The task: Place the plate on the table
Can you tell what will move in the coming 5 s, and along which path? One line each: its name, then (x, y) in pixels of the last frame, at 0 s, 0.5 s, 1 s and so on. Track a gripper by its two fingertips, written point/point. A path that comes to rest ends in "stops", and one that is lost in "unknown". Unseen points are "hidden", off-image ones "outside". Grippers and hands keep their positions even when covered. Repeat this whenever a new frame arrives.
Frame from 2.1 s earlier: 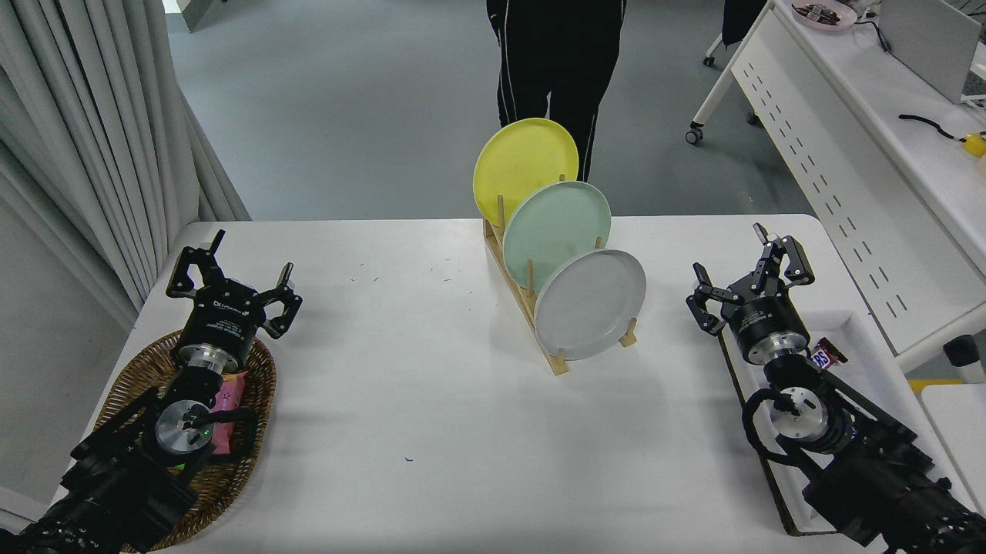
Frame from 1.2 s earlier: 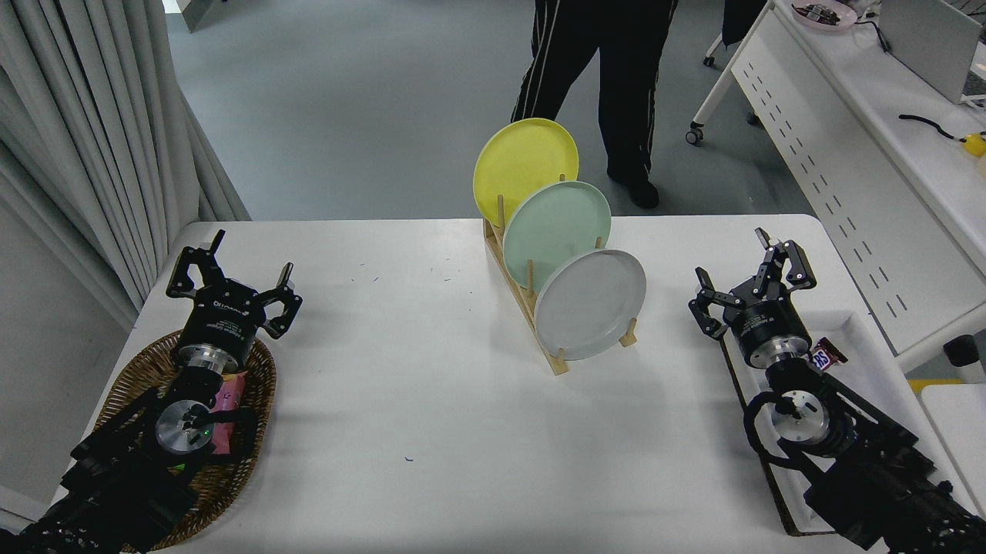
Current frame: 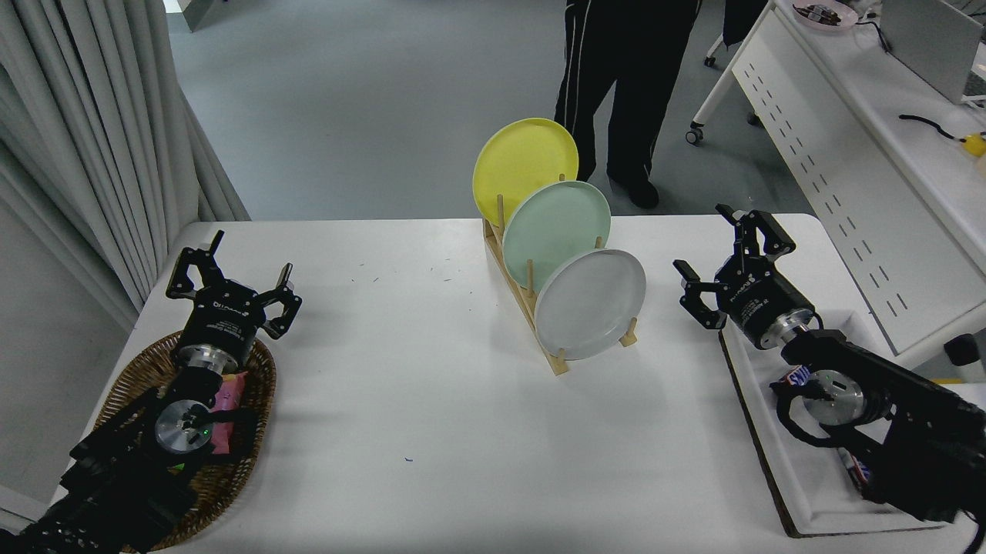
robot's right gripper: (726, 205)/(686, 255) (710, 208)/(686, 267) (695, 216)/(682, 280) (653, 205)/(650, 272) (619, 202)/(629, 265) (595, 208)/(607, 265) (589, 215)/(595, 258) (590, 229)/(593, 258) (589, 233)/(592, 254) stops

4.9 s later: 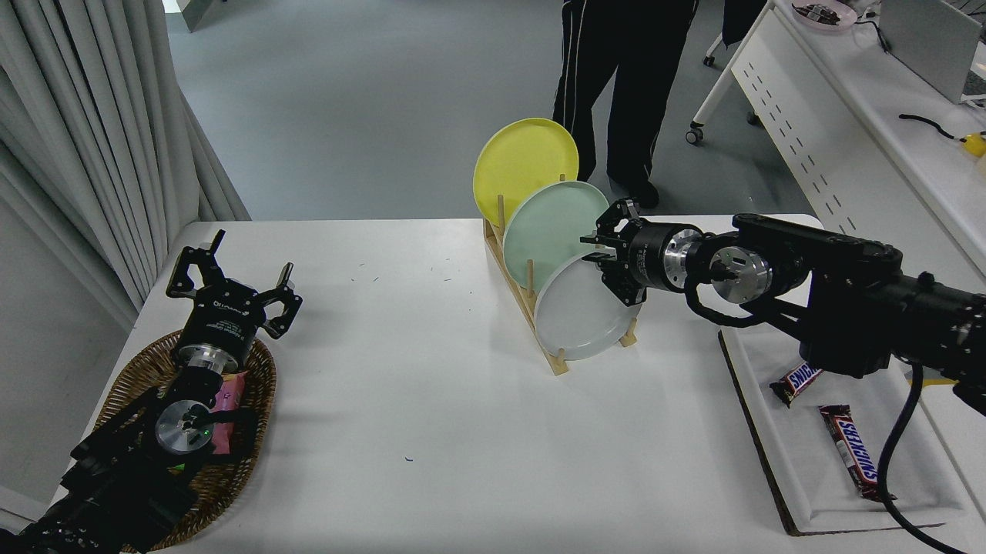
grey plate: (590, 305) (590, 305) (589, 304) (587, 292) (585, 251) (570, 224) (531, 258) (513, 367) (519, 439) (525, 461) (523, 465)
robot's right gripper: (590, 233)/(591, 246) (594, 240)/(595, 248) (593, 244)/(593, 244) (598, 229)/(598, 229) (619, 171)/(619, 171) (610, 139)/(610, 139) (568, 181)/(568, 181) (558, 311)/(558, 311) (575, 397)/(575, 397) (575, 417)/(575, 417) (574, 422)/(574, 422)

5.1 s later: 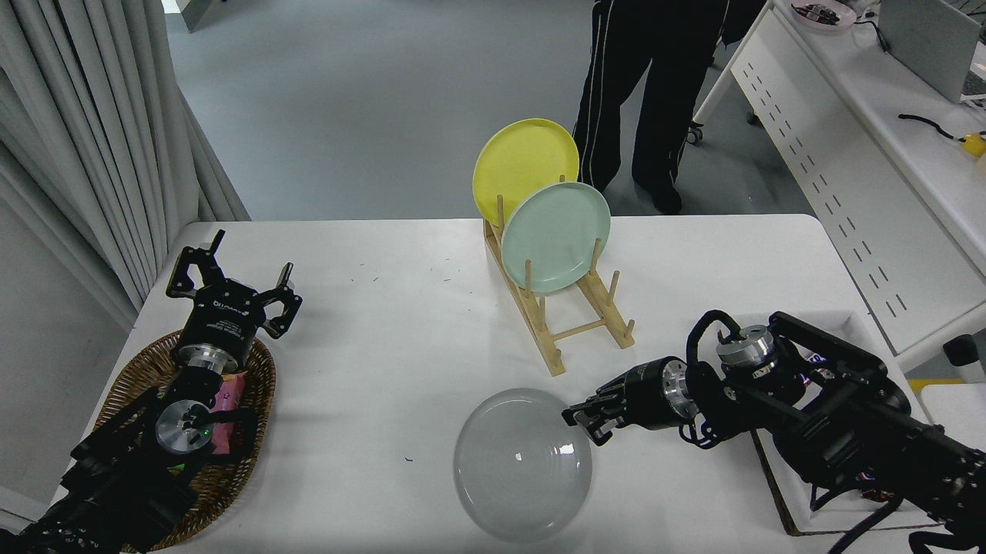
robot's right gripper: (573, 421)/(573, 421) (571, 417)/(571, 417) (567, 416)/(567, 416) (567, 408)/(559, 415) (570, 375)/(537, 414) (490, 290)/(464, 351) (573, 159)/(533, 225) (731, 148)/(670, 197) (786, 208)/(720, 244) (811, 244)/(744, 271) (803, 254)/(737, 281)

